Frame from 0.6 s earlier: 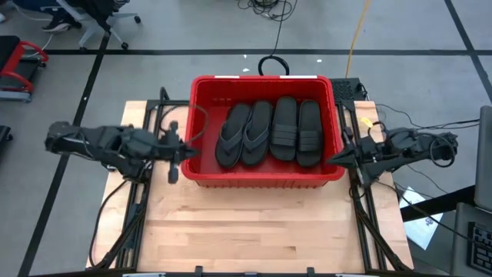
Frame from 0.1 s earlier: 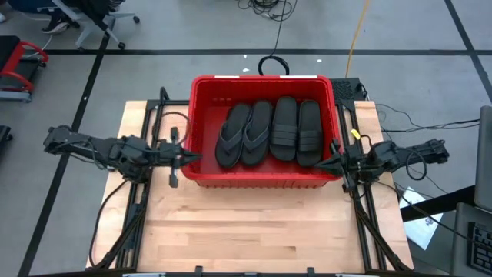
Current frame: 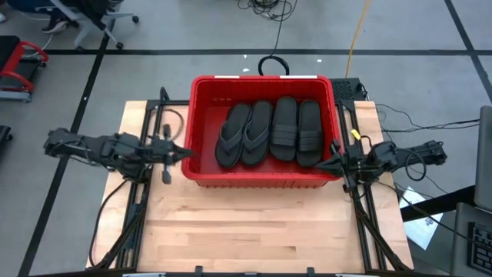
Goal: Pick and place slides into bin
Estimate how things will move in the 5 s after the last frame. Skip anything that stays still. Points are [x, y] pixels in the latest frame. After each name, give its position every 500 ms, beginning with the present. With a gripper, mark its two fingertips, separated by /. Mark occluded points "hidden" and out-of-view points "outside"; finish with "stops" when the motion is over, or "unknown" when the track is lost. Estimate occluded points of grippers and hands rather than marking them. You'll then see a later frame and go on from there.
robot's left gripper: [197, 154]/[197, 154] [184, 155]/[184, 155] [188, 164]/[188, 164] [188, 160]/[188, 161] stops

